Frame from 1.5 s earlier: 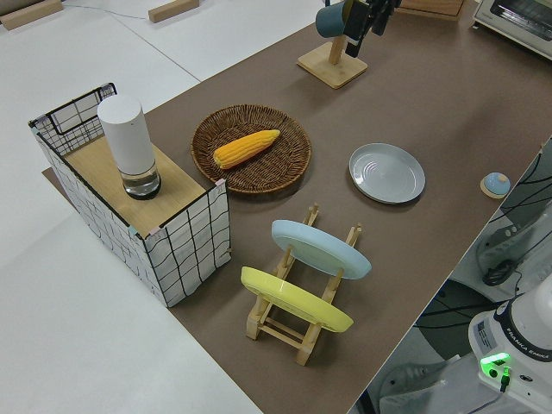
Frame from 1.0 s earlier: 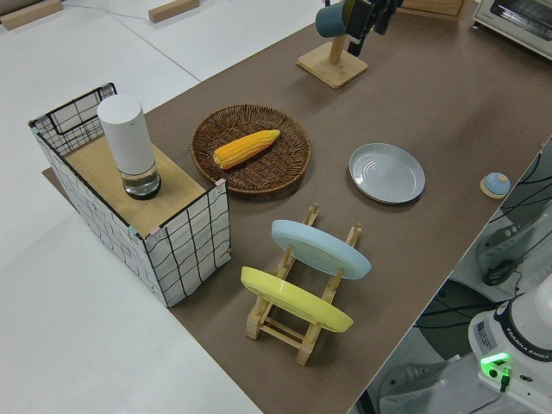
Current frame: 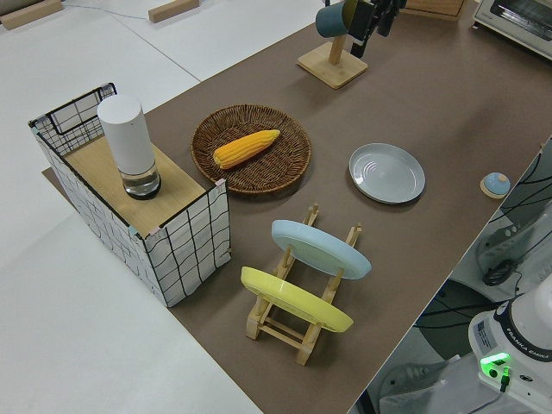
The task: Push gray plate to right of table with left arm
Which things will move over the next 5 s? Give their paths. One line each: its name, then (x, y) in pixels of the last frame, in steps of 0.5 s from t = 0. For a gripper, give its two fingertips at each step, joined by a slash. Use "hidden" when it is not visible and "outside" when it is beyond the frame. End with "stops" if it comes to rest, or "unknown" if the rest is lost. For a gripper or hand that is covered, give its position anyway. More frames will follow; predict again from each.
black robot gripper: (356, 56)/(382, 34) (357, 57)/(383, 35) (358, 62)/(383, 40) (357, 97)/(381, 74) (348, 135)/(373, 112) (348, 166)/(372, 143) (352, 195)/(374, 170) (358, 203)/(378, 179) (365, 205)/(382, 181) (371, 204)/(385, 183) (373, 202)/(382, 187)

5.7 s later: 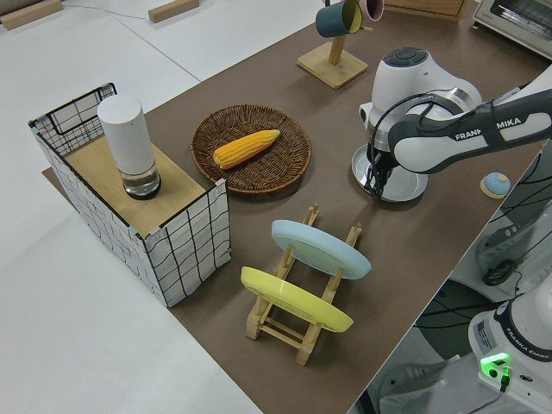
gray plate: (390, 172) (397, 167) (404, 163) (411, 158) (423, 147) (434, 138) (438, 132) (446, 123) (455, 114) (458, 108) (460, 104)
black robot gripper: (376, 198)/(379, 193) (383, 193)/(385, 188) (390, 187)/(392, 182) (397, 181)/(400, 176) (413, 172)/(415, 166) (426, 163)/(428, 158) (433, 156)/(434, 152) (444, 147)/(446, 143) (456, 139)/(457, 134) (461, 133)/(462, 129) (464, 129)/(465, 125)

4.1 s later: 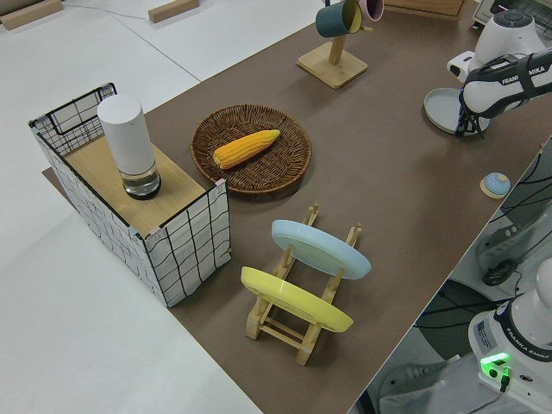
black robot gripper: (459, 136)/(460, 132) (462, 132)/(463, 128) (465, 128)/(466, 124) (467, 130)/(466, 116) (453, 131)/(453, 107) (416, 127)/(425, 104) (378, 124)/(396, 101) (353, 108)/(377, 86) (346, 81)/(372, 60) (354, 68)/(381, 48) (362, 55)/(391, 37)

